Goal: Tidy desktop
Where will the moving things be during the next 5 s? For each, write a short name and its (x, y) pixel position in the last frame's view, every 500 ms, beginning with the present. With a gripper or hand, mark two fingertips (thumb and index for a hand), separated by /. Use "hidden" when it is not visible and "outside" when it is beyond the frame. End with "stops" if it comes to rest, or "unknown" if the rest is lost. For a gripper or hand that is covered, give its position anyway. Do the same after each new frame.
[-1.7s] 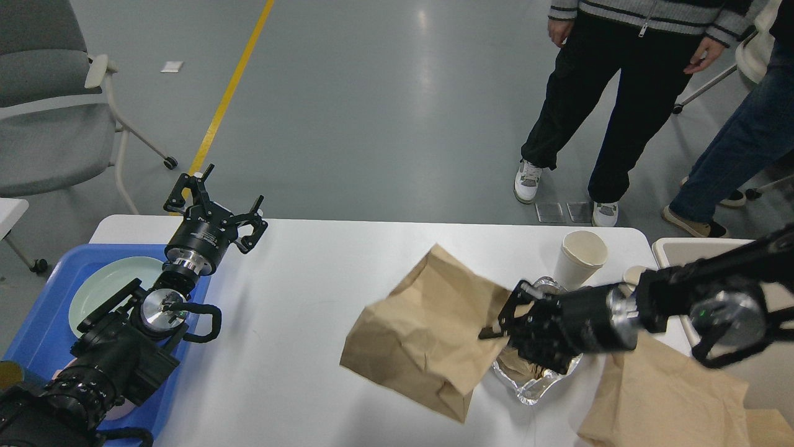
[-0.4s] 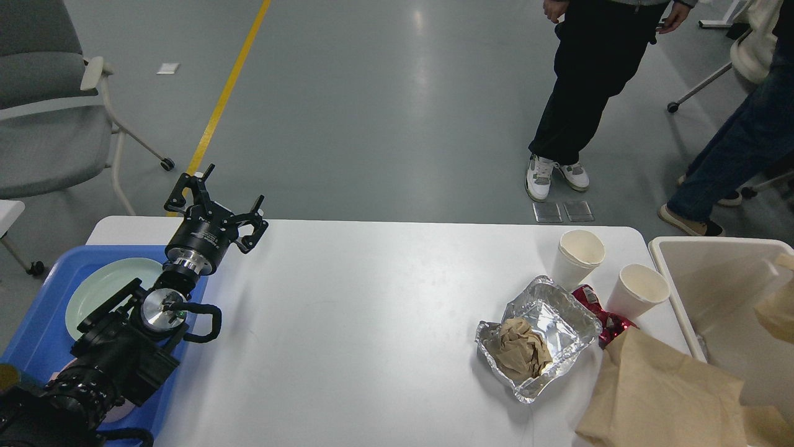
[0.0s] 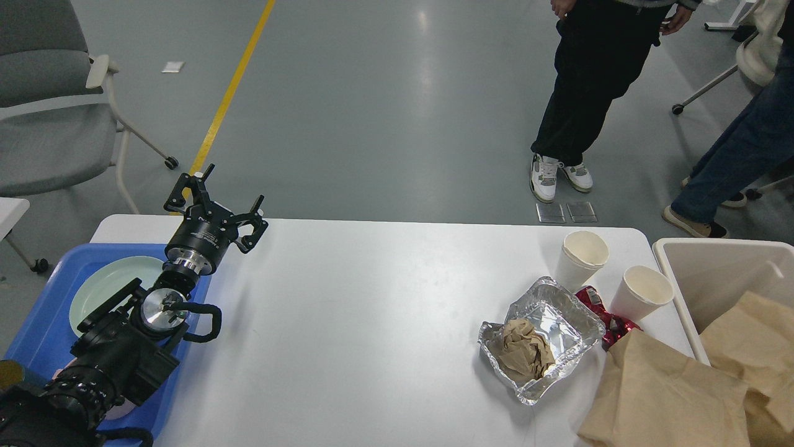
brown paper bag: (757, 350) (751, 383) (752, 398) hidden hidden (754, 402) (754, 402) (753, 401) (751, 400) (753, 407) (757, 412)
brown paper bag: (665, 397) (665, 397) (665, 397) (665, 397) (665, 403) (674, 406) (685, 339) (722, 300) (767, 313) (759, 364) (747, 353)
human hand on the right: (667, 25)/(661, 35) outside outside outside outside outside outside outside (530, 17)/(541, 25) outside outside
robot's right gripper: outside (708, 212)/(756, 248) (597, 327)/(657, 347) (604, 354)/(659, 376) (608, 390)/(635, 399) (624, 406)/(624, 406) (667, 337)/(667, 337) (567, 258)/(567, 258) (766, 293)/(766, 293) (767, 321)/outside (720, 199)/(771, 229)

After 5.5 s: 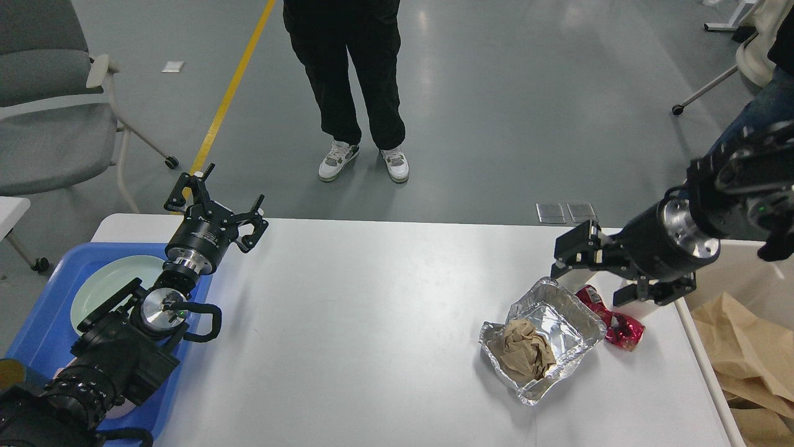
brown paper bag: (747, 353) (747, 353) (747, 353) (747, 353) (747, 353) (747, 353) (747, 353) (747, 353) (747, 362) (743, 369) (739, 370)
aluminium foil tray: (540, 339) (540, 339) (531, 338) (519, 329) (490, 284) (446, 234) (596, 206) (735, 257) (756, 325) (735, 337) (720, 323)
crumpled brown napkin: (521, 349) (521, 349) (517, 343) (504, 334) (479, 281) (440, 216) (583, 202) (732, 255) (740, 326) (715, 350) (703, 343)
robot's right gripper: (550, 270)/(607, 294) (541, 341)/(584, 376) (557, 358)/(557, 358) (546, 352)/(546, 352) (554, 332)/(554, 332) (486, 238)/(486, 238) (639, 214)/(639, 214) outside outside outside (624, 220)/(675, 246)

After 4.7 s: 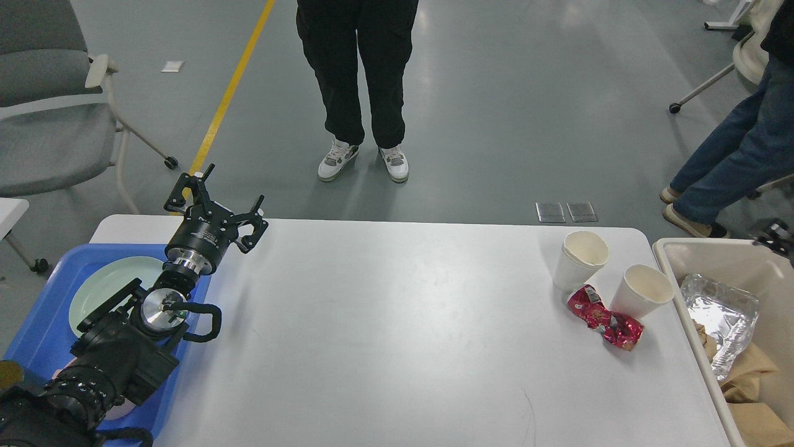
white paper cup: (640, 293) (640, 293) (640, 293) (641, 293) (644, 294) (646, 293) (614, 227) (573, 256) (723, 292) (752, 380) (755, 424)
robot's right gripper: (747, 234)/outside (556, 266)/(614, 280) (615, 254)/(667, 274) (649, 273)/(696, 300) (664, 303)/(678, 313) (666, 303)/(666, 303) (622, 222)/(622, 222) (580, 246)/(580, 246) (760, 297)/(760, 297) (771, 329)/outside (690, 221)/(738, 254)

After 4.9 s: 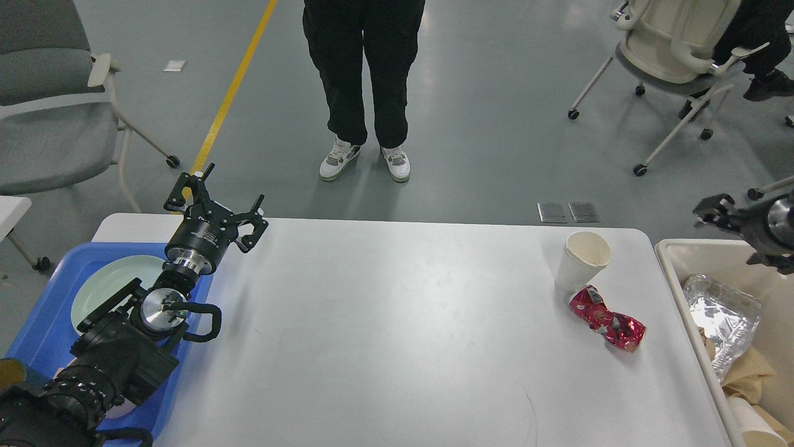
white paper cup: (579, 260) (579, 260) (579, 260) (580, 260) (584, 262) (581, 240) (516, 237) (645, 241) (772, 299) (732, 333) (717, 354)
human hand on the right: outside outside outside outside outside outside outside outside outside (299, 4)/(298, 17) (243, 7)/(248, 18)
robot's right gripper: (730, 240)/(779, 274) (542, 267)/(598, 288) (602, 231)/(649, 255) (604, 250)/(642, 277) (609, 270)/(609, 270) (600, 253)/(600, 253) (532, 240)/(532, 240) (659, 239)/(659, 239) outside (774, 287)/outside (624, 223)/(673, 250)

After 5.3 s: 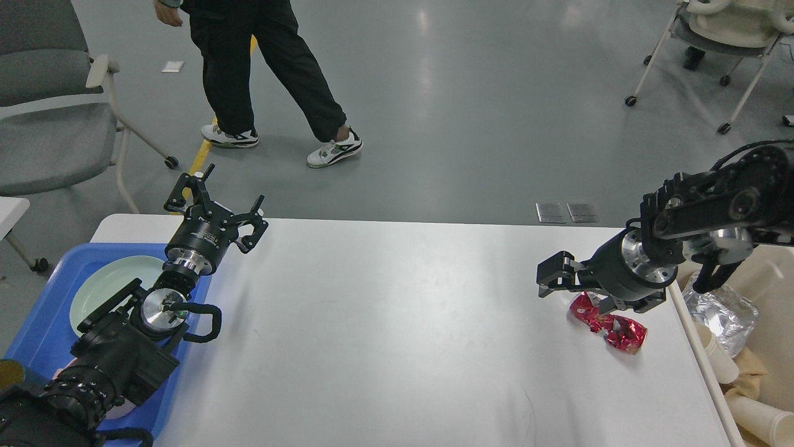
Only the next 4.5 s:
crushed red can: (608, 322) (608, 322) (608, 322) (606, 322) (615, 295) (574, 264) (584, 253) (714, 303) (761, 367) (756, 400)
robot's right gripper: (539, 291)/(594, 307) (592, 290)/(637, 278) (600, 324)/(641, 310) (612, 326)/(620, 323) (617, 318)/(617, 318) (575, 256)/(575, 256) (556, 247)/(556, 247) (751, 309)/(751, 309) (762, 322)/outside (723, 199)/(744, 245)

